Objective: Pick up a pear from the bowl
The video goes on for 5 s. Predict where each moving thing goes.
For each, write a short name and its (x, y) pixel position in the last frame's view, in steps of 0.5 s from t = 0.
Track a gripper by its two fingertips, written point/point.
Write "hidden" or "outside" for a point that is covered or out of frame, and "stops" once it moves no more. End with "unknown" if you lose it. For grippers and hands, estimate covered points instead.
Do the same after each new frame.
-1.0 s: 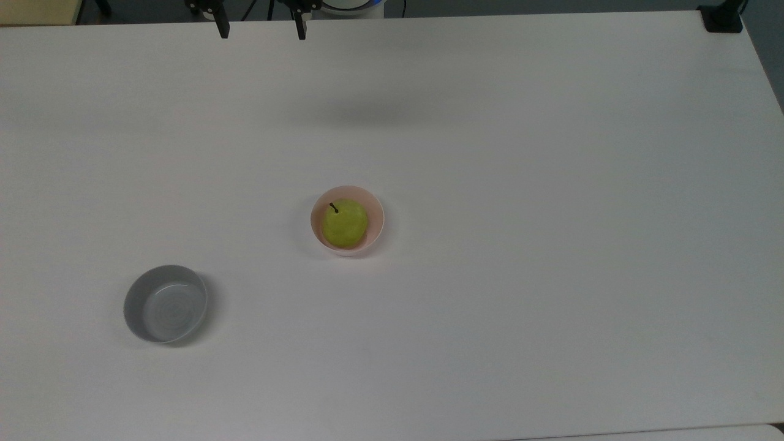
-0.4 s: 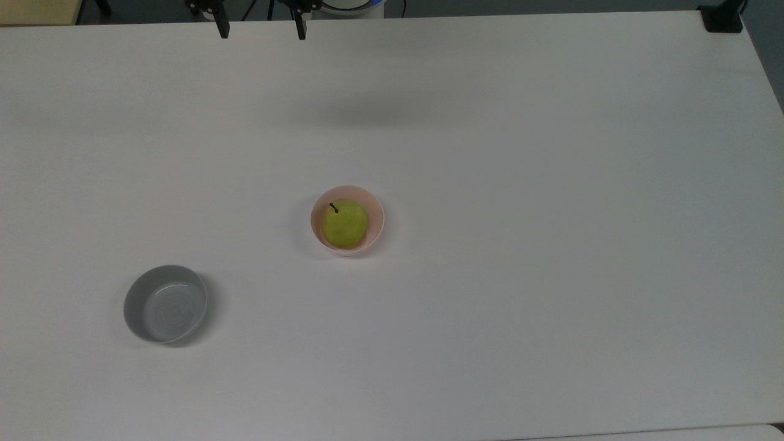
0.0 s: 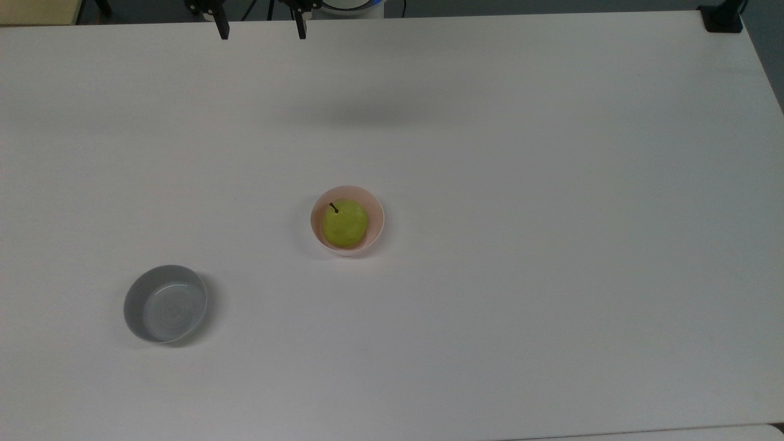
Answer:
green pear: (345, 223) (345, 223) (345, 223) (345, 223) (345, 223) (344, 225) (343, 225) (330, 201) (251, 168) (185, 146) (157, 181)
gripper: (231, 36)/(301, 36) (236, 96)/(303, 84) (285, 181)/(346, 172) (293, 211)/(351, 202) (307, 221)/(363, 212) (324, 232)/(364, 224) (324, 231)/(364, 224) (316, 205)/(359, 198) (221, 165)/(267, 157) (163, 144)/(209, 138) (131, 180)/(176, 175)

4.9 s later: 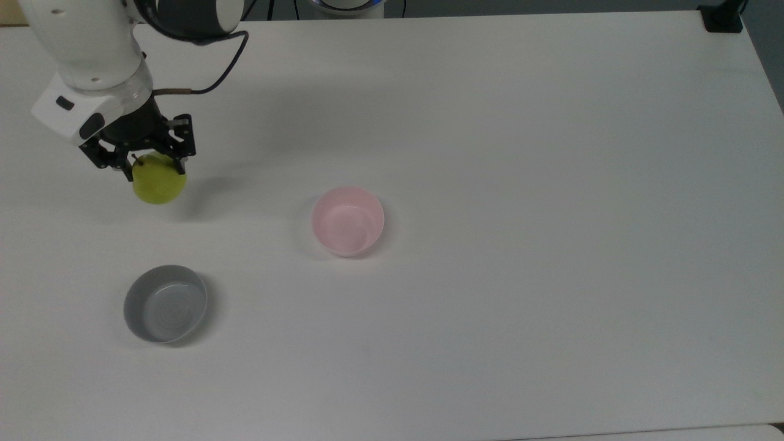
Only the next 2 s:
green pear: (158, 179) (149, 202) (147, 209) stops
gripper: (135, 178)/(180, 172) (121, 201)/(163, 196) (125, 208)/(167, 204) (95, 183)/(156, 180) (108, 46)/(179, 44)

